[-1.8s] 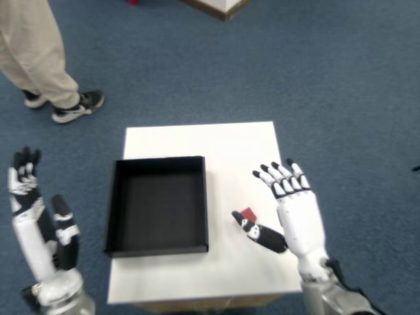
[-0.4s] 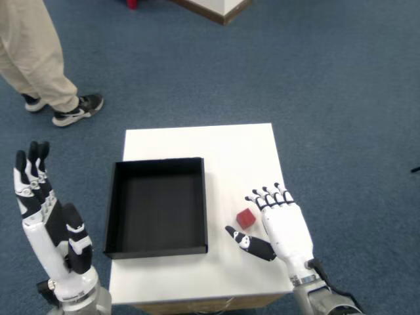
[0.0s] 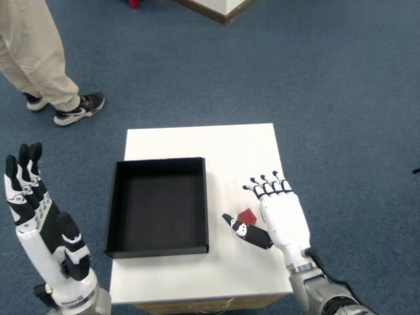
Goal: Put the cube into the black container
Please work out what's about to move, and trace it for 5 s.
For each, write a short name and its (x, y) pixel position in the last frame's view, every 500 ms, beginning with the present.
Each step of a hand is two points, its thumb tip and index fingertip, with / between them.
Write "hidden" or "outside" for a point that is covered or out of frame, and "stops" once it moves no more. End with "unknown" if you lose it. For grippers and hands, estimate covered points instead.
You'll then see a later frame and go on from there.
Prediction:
left robot hand: (63, 215)/(11, 157) (56, 227)/(1, 159) (56, 227)/(1, 163) (62, 229)/(6, 163) (65, 225)/(12, 161) (70, 219)/(19, 157) (73, 217)/(24, 154) (72, 217)/(24, 154) (71, 217)/(22, 155) (69, 221)/(20, 159) (69, 221)/(20, 159)
right robot hand: (224, 215)/(244, 187) (225, 206)/(246, 180) (233, 225)/(254, 203) (237, 233)/(257, 213) (235, 232)/(256, 213) (233, 228)/(255, 209) (231, 226)/(252, 208) (230, 228)/(251, 210) (230, 229)/(250, 212) (236, 230)/(252, 215) (238, 230)/(252, 217)

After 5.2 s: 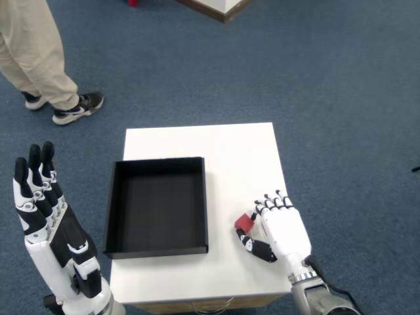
red cube: (244, 223) (241, 217) (229, 190) (214, 169) (193, 166) (166, 171) (167, 185) (176, 195) (180, 209) (186, 220) (187, 220)
left robot hand: (70, 221)/(20, 159) (66, 220)/(16, 157) (58, 212)/(6, 149) (57, 207)/(2, 142) (62, 207)/(7, 140) (74, 207)/(18, 139) (93, 211)/(39, 142) (109, 215)/(58, 147) (115, 224)/(68, 159) (109, 224)/(64, 161) (64, 226)/(13, 159)
right robot hand: (238, 230)/(253, 217) (235, 224)/(249, 211) (223, 199)/(240, 185) (207, 181)/(227, 164) (187, 180)/(206, 159) (162, 184)/(177, 160) (162, 197)/(174, 173) (172, 206)/(182, 184) (174, 217)/(179, 192) (171, 215)/(176, 189) (179, 165)/(194, 134)

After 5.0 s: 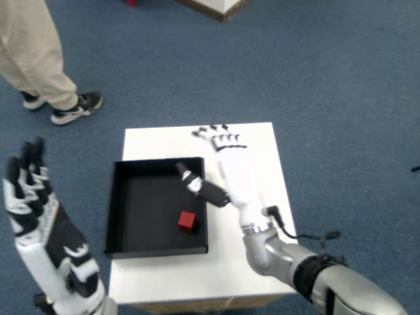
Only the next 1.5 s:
left robot hand: (64, 226)/(13, 159) (53, 208)/(4, 149) (70, 197)/(18, 146) (64, 194)/(17, 146)
right robot hand: (179, 165)/(194, 134) (295, 162)/(287, 139) (330, 165)/(321, 141) (329, 165)/(320, 142)

